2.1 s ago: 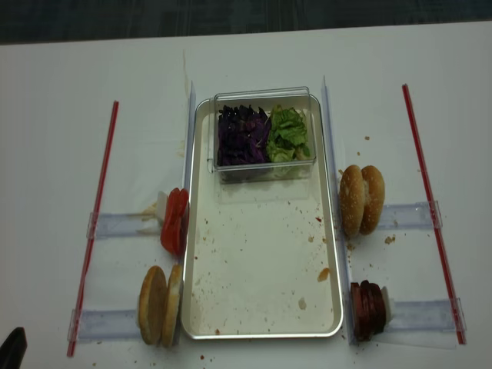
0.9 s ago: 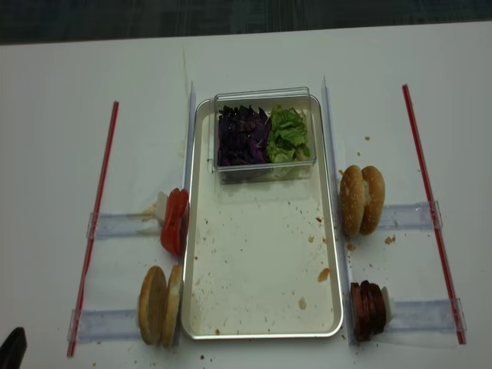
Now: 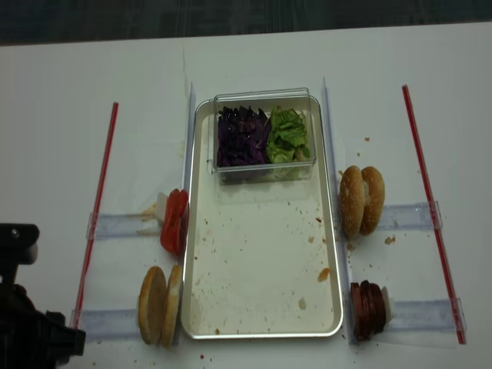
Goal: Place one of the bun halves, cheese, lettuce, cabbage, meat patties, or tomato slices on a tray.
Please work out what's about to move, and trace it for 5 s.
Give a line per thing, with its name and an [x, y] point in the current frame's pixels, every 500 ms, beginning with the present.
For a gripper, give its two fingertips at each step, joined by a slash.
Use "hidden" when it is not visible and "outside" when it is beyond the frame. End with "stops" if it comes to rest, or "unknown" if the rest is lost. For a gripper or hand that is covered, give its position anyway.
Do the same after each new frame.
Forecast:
plain bun half: [172, 306] [172, 306] [172, 306] [172, 306] [172, 306] [170, 305] [167, 304] [171, 284] [197, 252] [235, 234] [259, 220]
black robot gripper: [63, 364]/[45, 367] [77, 347]/[57, 351] [107, 308]/[88, 310] [156, 299]/[137, 304] [188, 316]/[167, 319] [185, 316]/[164, 317] [178, 310]/[163, 312] [179, 290]/[167, 292] [203, 261]/[189, 264] [240, 244]/[223, 248] [261, 231]/[242, 234]

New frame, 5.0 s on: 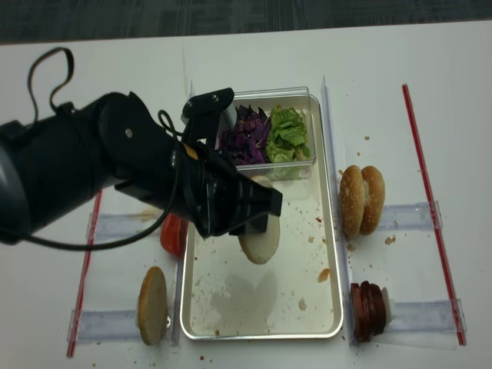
plain bun half: [259, 220] [253, 234] [251, 242] [260, 247] [268, 253] stops
black robot gripper: [261, 231]/[242, 234] [257, 239]/[241, 240] [254, 248]/[239, 246] [259, 245]/[235, 246] [264, 242]/[231, 247] [262, 228]/[231, 234] [255, 200]/[233, 208] [214, 213]/[195, 218] [172, 213]/[155, 215] [129, 210]/[113, 209] [88, 208]/[72, 204]

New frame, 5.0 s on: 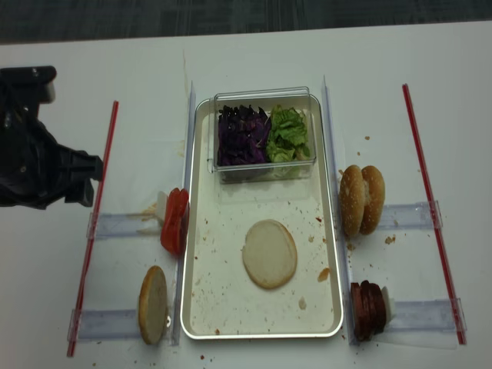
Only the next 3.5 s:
black robot gripper: [89, 205]/[73, 201] [78, 238]/[60, 239] [58, 327]/[42, 341] [48, 331]/[35, 341] [38, 330]/[29, 335] [29, 328]/[23, 329] stops

